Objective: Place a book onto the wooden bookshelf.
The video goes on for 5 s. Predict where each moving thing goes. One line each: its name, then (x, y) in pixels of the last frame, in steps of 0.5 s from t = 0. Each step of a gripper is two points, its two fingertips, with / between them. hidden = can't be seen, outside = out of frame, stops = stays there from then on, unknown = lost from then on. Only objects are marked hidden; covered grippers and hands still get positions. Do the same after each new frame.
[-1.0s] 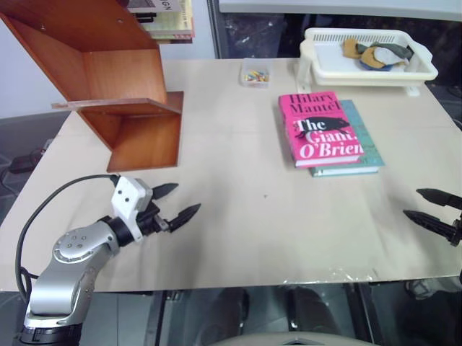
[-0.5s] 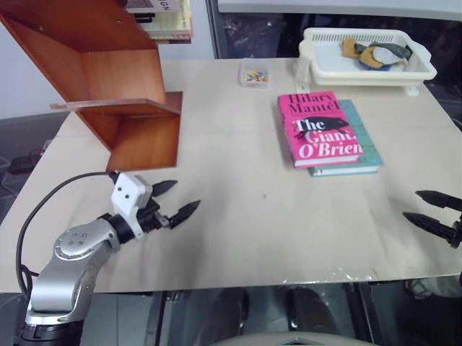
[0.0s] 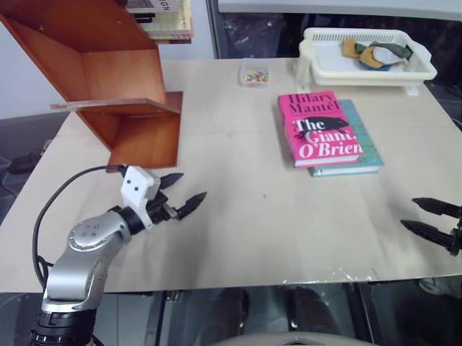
pink hardcover book: (319, 128) (319, 128) (322, 127) (326, 127) (333, 128) (336, 125) (316, 76) (336, 66) (277, 59) (213, 54) (186, 69)
left gripper: (183, 174)/(207, 192) (184, 170)/(207, 187) (262, 141)/(278, 143) (303, 138)/(313, 131) (314, 138)/(321, 128) (309, 142)/(313, 133) (297, 109)/(297, 101) (289, 84)/(293, 91) (248, 61)/(250, 70) (191, 46)/(193, 60) (163, 54)/(164, 70)
right gripper: (411, 200)/(400, 221) (411, 201)/(400, 223) (411, 193)/(396, 218) (414, 195)/(397, 221) (419, 202)/(401, 226) (422, 197)/(404, 222) (422, 186)/(406, 212) (426, 159)/(409, 185) (405, 127)/(400, 146) (377, 118)/(374, 132) (367, 112)/(363, 127)

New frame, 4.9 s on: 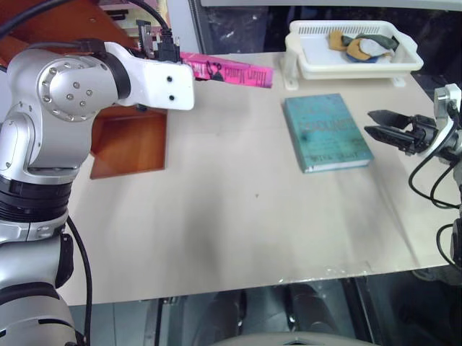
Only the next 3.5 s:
pink hardcover book: (191, 70) (166, 63) (133, 78) (103, 88) (91, 92) (85, 95) (85, 95) (91, 94)
left gripper: (170, 55)/(172, 71) (134, 49)/(135, 67) (98, 68)/(99, 86) (67, 78)/(68, 96) (54, 82)/(56, 100) (45, 86)/(47, 104) (42, 74)/(52, 109) (44, 54)/(66, 113)
right gripper: (367, 113)/(364, 128) (364, 110)/(360, 124) (363, 110)/(360, 124) (356, 98)/(355, 113) (351, 74)/(358, 93) (351, 61)/(362, 81) stops

